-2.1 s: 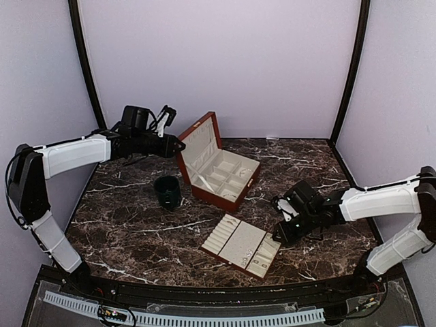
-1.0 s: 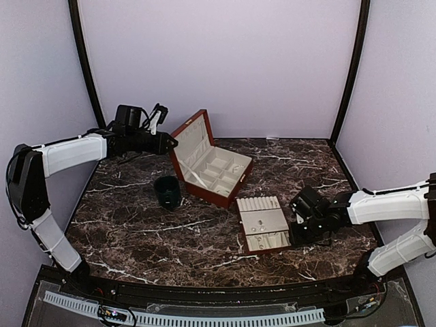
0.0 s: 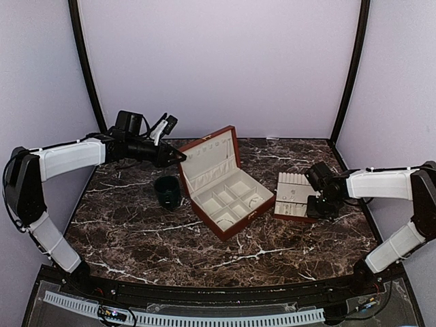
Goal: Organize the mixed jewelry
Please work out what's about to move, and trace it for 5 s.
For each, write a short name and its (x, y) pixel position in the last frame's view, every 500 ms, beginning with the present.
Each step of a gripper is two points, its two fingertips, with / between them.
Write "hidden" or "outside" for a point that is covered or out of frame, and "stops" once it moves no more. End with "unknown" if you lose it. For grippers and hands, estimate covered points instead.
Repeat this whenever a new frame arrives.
red-brown jewelry box: (224, 185) (220, 171) (215, 155) (209, 151) (204, 151) stops
cream jewelry tray: (297, 197) (289, 203) (278, 210) (255, 224) (241, 234) stops
small metal earring: (293, 191) (284, 198) (273, 206) (251, 221) (236, 232) (236, 232) (236, 232) hidden hidden hidden (236, 232)
robot's left gripper: (182, 155)/(185, 158) (179, 148)/(184, 149) (176, 134)/(182, 135) (172, 133)/(179, 133) (165, 134)/(177, 135) (155, 127)/(173, 129) (161, 135)/(175, 136) (163, 143)/(175, 146) (163, 146)/(175, 150) stops
robot's right gripper: (317, 213)/(318, 213) (319, 213)/(320, 213) (304, 223)/(305, 223) (281, 236)/(282, 235) (270, 238)/(275, 235) (262, 224)/(273, 217) (239, 224)/(248, 220) (236, 237)/(242, 234) (238, 238)/(243, 235) (239, 235)/(240, 234) (241, 235)/(241, 235)

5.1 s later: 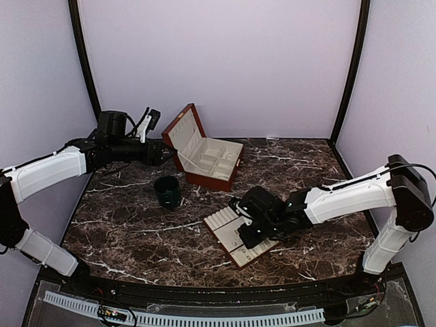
robot's left gripper: (165, 149)/(177, 152) (185, 171)/(195, 176) (212, 209)/(219, 213) (228, 219)/(232, 222) (231, 221)/(234, 223) (234, 222)/(234, 222) (227, 221)/(227, 221) (226, 219)/(227, 219) (227, 221)/(227, 221) stops
robot's right gripper: (241, 236)/(242, 236) (244, 235)/(245, 234) (240, 220)/(241, 219) (237, 217)/(238, 216) (235, 216)/(236, 216) (234, 217)/(236, 216) (237, 203)/(250, 199) (224, 216)/(232, 215) (225, 214)/(232, 214) stops

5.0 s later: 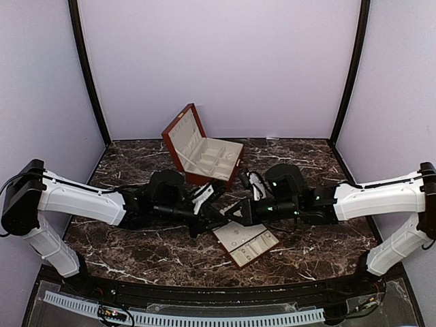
robot's left gripper: (227, 220)/(227, 222) (216, 209)/(222, 223) (169, 139)/(181, 145) (163, 142)/(175, 147) stops
robot's right gripper: (227, 214)/(228, 214) (238, 217)/(240, 217) (239, 235)/(240, 234) (238, 237)/(240, 236) (238, 239)/(239, 238) (238, 239)/(240, 238) (238, 239)/(240, 238) (240, 239)/(242, 239) (240, 240)/(248, 236) (240, 225)/(249, 222) (238, 228)/(244, 226)

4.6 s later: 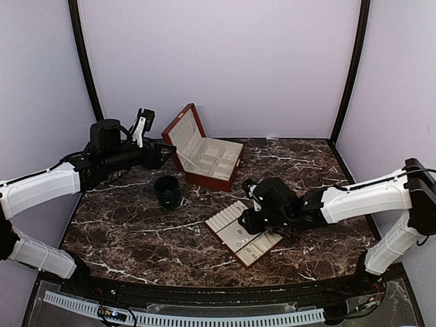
small metal earring: (240, 232) (240, 232) (240, 232) (239, 221) (234, 212) (230, 213) (229, 214) (228, 215) hidden hidden hidden
robot's left gripper: (163, 144)/(175, 149) (164, 144)/(176, 149) (164, 145)/(176, 150) (169, 151)/(180, 159) (212, 192)/(215, 206) (222, 210)/(223, 218) (224, 213)/(224, 220) (225, 215)/(226, 220) (226, 216)/(226, 221) (229, 218)/(229, 221) (230, 222)/(230, 223)
robot's right gripper: (239, 221)/(247, 218) (239, 228)/(244, 226) (240, 227)/(243, 227) (240, 219)/(241, 219) (233, 212)/(233, 212) (230, 213)/(230, 213) (228, 212)/(228, 213) (227, 214)/(228, 214) (227, 215)/(228, 215) (229, 216)/(229, 216) (229, 218)/(230, 219)

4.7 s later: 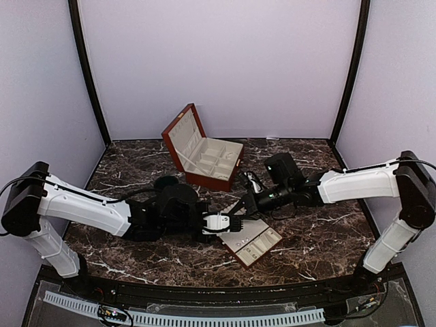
small metal earring: hidden hidden (225, 218) (228, 222) (230, 227) (230, 236) (235, 238) (237, 239) stops
robot's left gripper: (229, 220)/(229, 221) (228, 227)/(228, 228) (224, 222)/(224, 222) (227, 219)/(227, 219) (226, 227)/(227, 226) (226, 230)/(226, 230) (230, 237)/(231, 237) (235, 240)/(235, 239) (235, 241)/(236, 241) stops
robot's right gripper: (229, 216)/(229, 216) (227, 217)/(232, 218) (238, 216)/(245, 217) (239, 213)/(241, 213) (234, 221)/(236, 221) (240, 215)/(243, 216) (245, 210)/(250, 213) stops

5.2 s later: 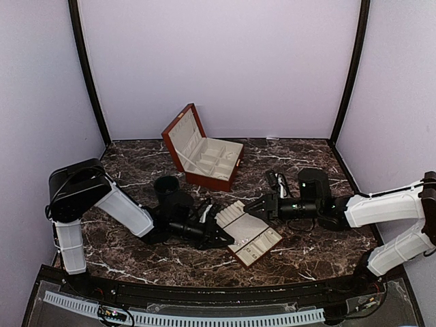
robot's right gripper: (245, 209)/(250, 212) (245, 209)/(250, 212) (245, 209)/(250, 212) (245, 209)/(250, 213) (245, 210)/(250, 213) (245, 210)/(250, 213) (245, 210)/(250, 213) (245, 210)/(250, 213) (240, 221)/(247, 221) (233, 243)/(240, 237) (229, 244)/(234, 237)

